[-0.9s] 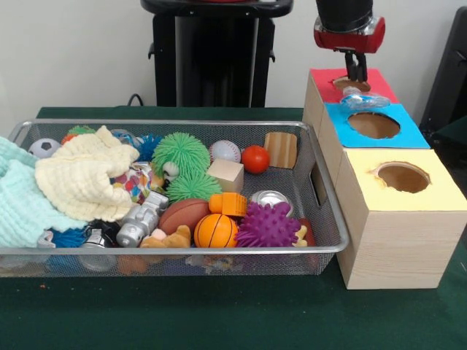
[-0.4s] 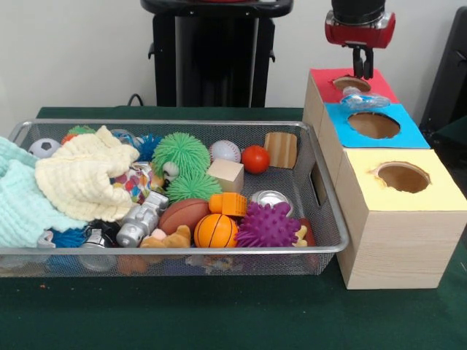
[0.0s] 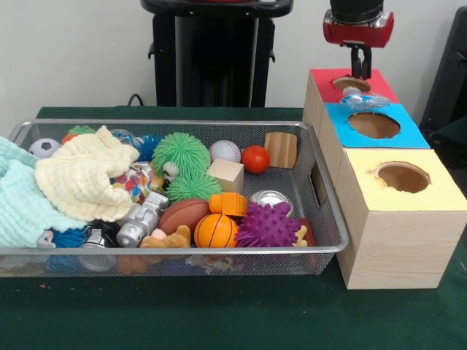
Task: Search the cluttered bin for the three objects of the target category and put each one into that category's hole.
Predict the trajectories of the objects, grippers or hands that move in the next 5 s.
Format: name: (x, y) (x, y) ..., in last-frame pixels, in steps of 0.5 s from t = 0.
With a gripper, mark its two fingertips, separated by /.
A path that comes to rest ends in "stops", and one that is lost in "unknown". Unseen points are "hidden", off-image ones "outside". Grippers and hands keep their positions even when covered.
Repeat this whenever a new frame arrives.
crushed clear plastic bottle: (364, 100) (364, 100) (364, 100) (364, 100) (364, 100) (371, 112) (373, 121) (374, 127) hidden hidden hidden
gripper: (358, 78)/(358, 78) (347, 80)/(347, 80) (338, 85)/(338, 85) (337, 85)/(337, 85) (336, 88)/(336, 88) (347, 95)/(347, 95) (360, 95)/(360, 95) (370, 97)/(370, 97) (375, 91)/(375, 91) (349, 86)/(349, 86) (301, 88)/(301, 88)

